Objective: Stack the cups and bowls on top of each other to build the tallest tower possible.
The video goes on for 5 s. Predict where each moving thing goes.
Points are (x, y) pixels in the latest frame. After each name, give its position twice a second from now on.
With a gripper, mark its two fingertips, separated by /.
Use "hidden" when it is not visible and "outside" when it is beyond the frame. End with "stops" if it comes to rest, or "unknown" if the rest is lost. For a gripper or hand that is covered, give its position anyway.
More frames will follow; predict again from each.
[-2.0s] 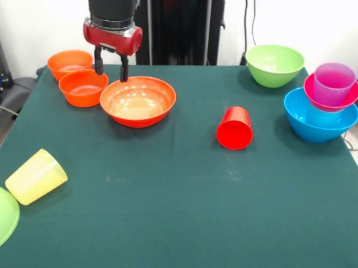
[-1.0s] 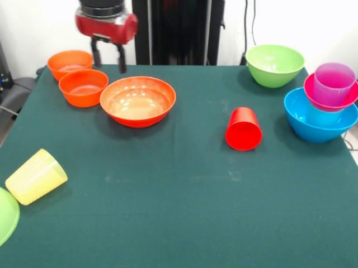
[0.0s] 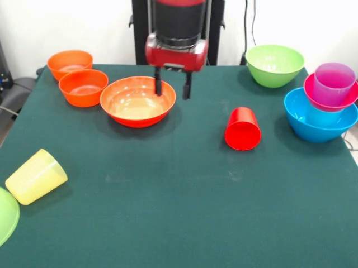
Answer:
large shallow orange bowl: (138, 102) (138, 102) (137, 94) (132, 94) (134, 93) (133, 92) (133, 92) (136, 94) stops
gripper: (190, 96)/(170, 94) (147, 115)/(129, 111) (137, 124)/(120, 119) (142, 124)/(125, 119) (137, 121)/(124, 117) (130, 119)/(130, 119) (130, 119)/(130, 119) (131, 89)/(131, 89) (135, 50)/(135, 50) (144, 52)/(126, 46) (142, 69)/(124, 62)

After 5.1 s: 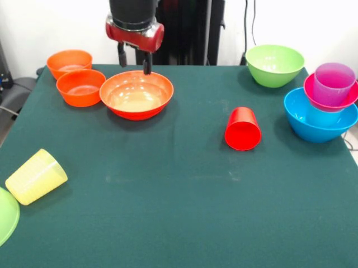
large shallow orange bowl: (136, 95) (136, 95) (138, 94) (138, 94) (132, 88) (121, 78) (117, 66) (114, 35) (103, 24) (75, 24) (54, 34)
small orange bowl: (81, 88) (81, 88) (81, 88) (81, 88) (77, 88) (68, 89) (63, 89) stops
gripper: (143, 73)/(126, 67) (174, 75)/(157, 70) (194, 84)/(178, 80) (181, 95)/(166, 91) (167, 89)/(156, 86) (154, 87)/(152, 86) (151, 59)/(151, 59) (152, 30)/(152, 30) (145, 16)/(145, 16) (119, 17)/(119, 17) (78, 28)/(78, 28)

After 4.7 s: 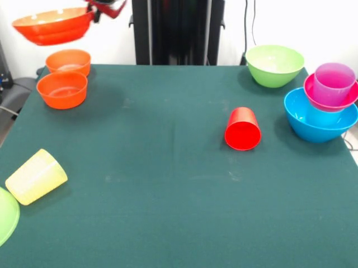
large shallow orange bowl: (54, 26) (54, 39) (61, 52) (70, 59) (71, 61) stops
gripper: (100, 20)/(100, 20) (78, 32)/(78, 32) (97, 45)/(97, 45) (104, 51)/(104, 51) (108, 51)/(93, 45) (106, 51)/(91, 44) (105, 49)/(90, 42) (101, 26)/(85, 17) (104, 41)/(87, 33) (77, 83)/(60, 77) (63, 93)/(46, 88)

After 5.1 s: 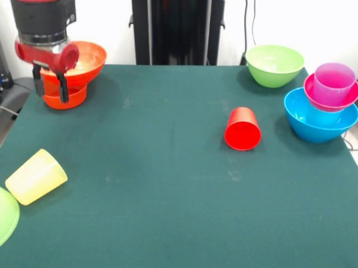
small orange bowl: (63, 89) (63, 89) (63, 89) (63, 89) (63, 89) (63, 89) (63, 89) (63, 89) (63, 89) (63, 89) (71, 91)
yellow cup: (36, 177) (36, 177) (36, 177) (36, 177) (36, 177) (36, 177) (21, 173) (7, 173) (1, 157) (5, 128) (59, 85)
gripper: (62, 101)/(45, 95) (74, 135)/(57, 131) (76, 151)/(57, 148) (68, 157)/(47, 155) (59, 160)/(37, 158) (47, 161)/(24, 158) (13, 165)/outside outside outside outside (46, 65)/(46, 65)

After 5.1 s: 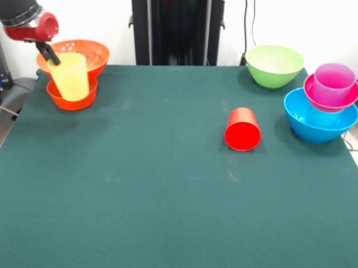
yellow cup: (69, 76) (86, 75) (77, 72) (87, 56) (99, 30) (80, 21) (70, 22) (78, 32) (83, 36) (83, 36) (84, 47)
gripper: (54, 65)/(54, 65) (71, 65)/(71, 65) (62, 61)/(62, 61) (72, 44)/(72, 44) (88, 20)/(88, 20) (70, 11)/(70, 11) (58, 10)/(58, 10) (66, 22)/(66, 22) (71, 25)/(71, 25) (71, 25)/(71, 25) (75, 28)/(73, 28)

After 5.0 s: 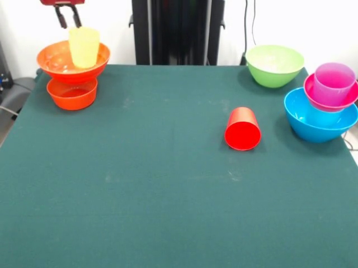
gripper: (76, 28)/(73, 28) (84, 29)/(68, 30) (83, 30)/(66, 30) (77, 26)/(60, 26) (67, 13)/(49, 12) (102, 17)/(82, 18) (145, 29)/(126, 30) (170, 49)/(150, 48) (196, 60)/(177, 59) (235, 58)/(217, 56) (260, 41)/(242, 40)

